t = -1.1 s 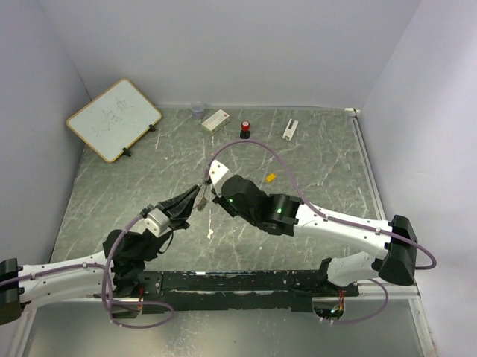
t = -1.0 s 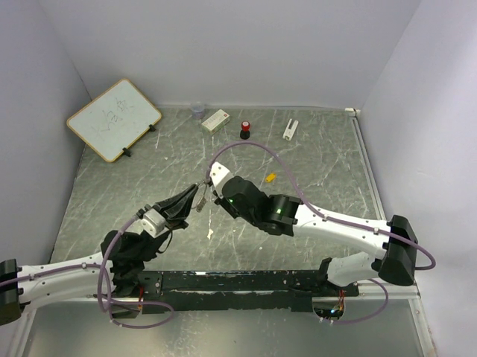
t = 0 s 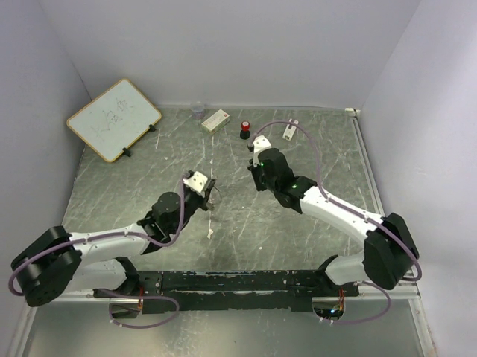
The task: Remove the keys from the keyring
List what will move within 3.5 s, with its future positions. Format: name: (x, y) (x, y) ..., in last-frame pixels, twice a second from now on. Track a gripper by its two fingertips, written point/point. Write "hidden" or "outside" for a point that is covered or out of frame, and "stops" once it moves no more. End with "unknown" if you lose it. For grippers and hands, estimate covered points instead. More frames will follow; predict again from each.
metal keyring with keys: (212, 198) (212, 191) (208, 189) stops
robot's left gripper: (214, 180)/(214, 180) (214, 179)/(214, 179) (210, 171)/(210, 171) (209, 170)/(213, 172) (199, 163)/(209, 168) (183, 157)/(205, 166) (171, 166)/(194, 172) (162, 170)/(186, 176)
robot's right gripper: (254, 176)/(255, 175) (248, 180)/(249, 180) (247, 170)/(248, 170) (244, 166)/(245, 166) (241, 169)/(245, 168) (241, 168)/(247, 166) (259, 163)/(285, 161) (292, 154)/(320, 162)

